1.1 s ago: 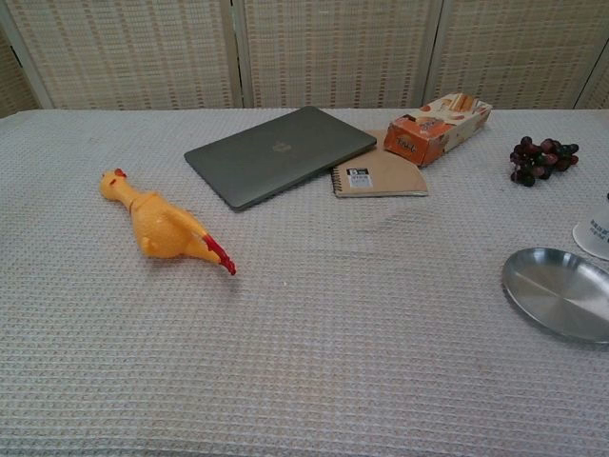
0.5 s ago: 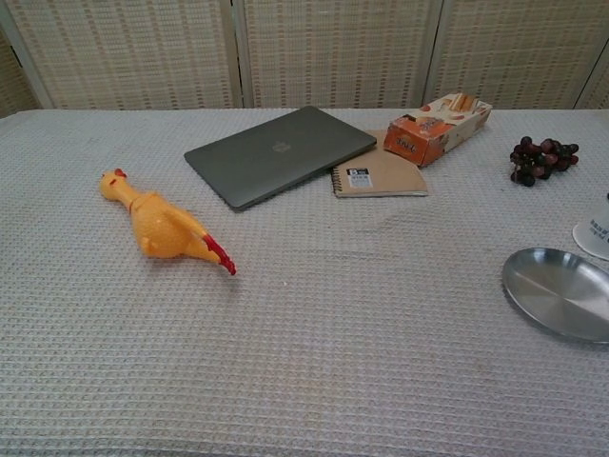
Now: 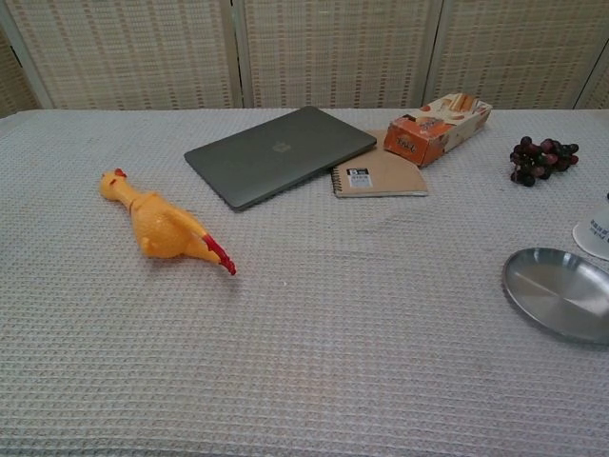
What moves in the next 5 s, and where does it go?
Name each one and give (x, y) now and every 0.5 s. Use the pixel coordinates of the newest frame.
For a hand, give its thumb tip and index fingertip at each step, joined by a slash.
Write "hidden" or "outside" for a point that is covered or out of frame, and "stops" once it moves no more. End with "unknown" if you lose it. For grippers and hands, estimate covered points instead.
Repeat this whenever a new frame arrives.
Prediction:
white die: hidden hidden hidden hidden (574, 305) (579, 323) (578, 323) (578, 323) (578, 323) hidden hidden
white paper cup: (604, 227) (604, 227) (604, 227) (604, 227) (604, 227) (604, 227) (603, 226) (596, 220) (577, 227) (576, 287) (576, 284)
right black robot hand: outside outside outside outside (600, 300)/(547, 247) outside outside (607, 212)/(593, 189) (607, 227)/(571, 193) (607, 297)/(560, 253) (603, 294)/(560, 251)

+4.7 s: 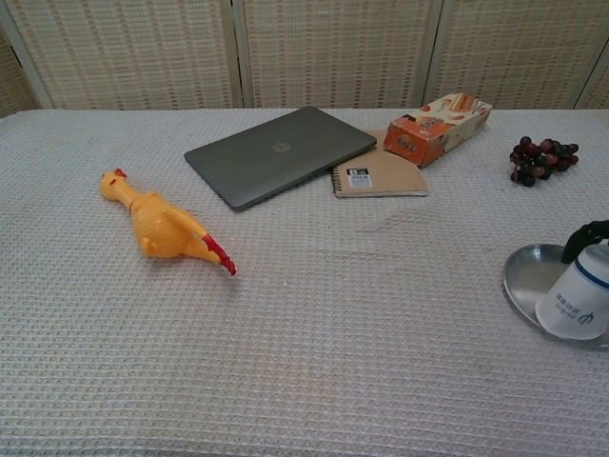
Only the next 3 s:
white paper cup: (581, 294) (573, 277) (575, 276) (580, 289) (574, 284) (593, 233) (607, 224)
round metal plate: (570, 294) (569, 296) (573, 301) (581, 316) stops
right black robot hand: (607, 305)/(565, 260) (599, 288)/(557, 246) (604, 286)/(560, 247) (607, 299)/(562, 262) (603, 296)/(557, 258) outside outside

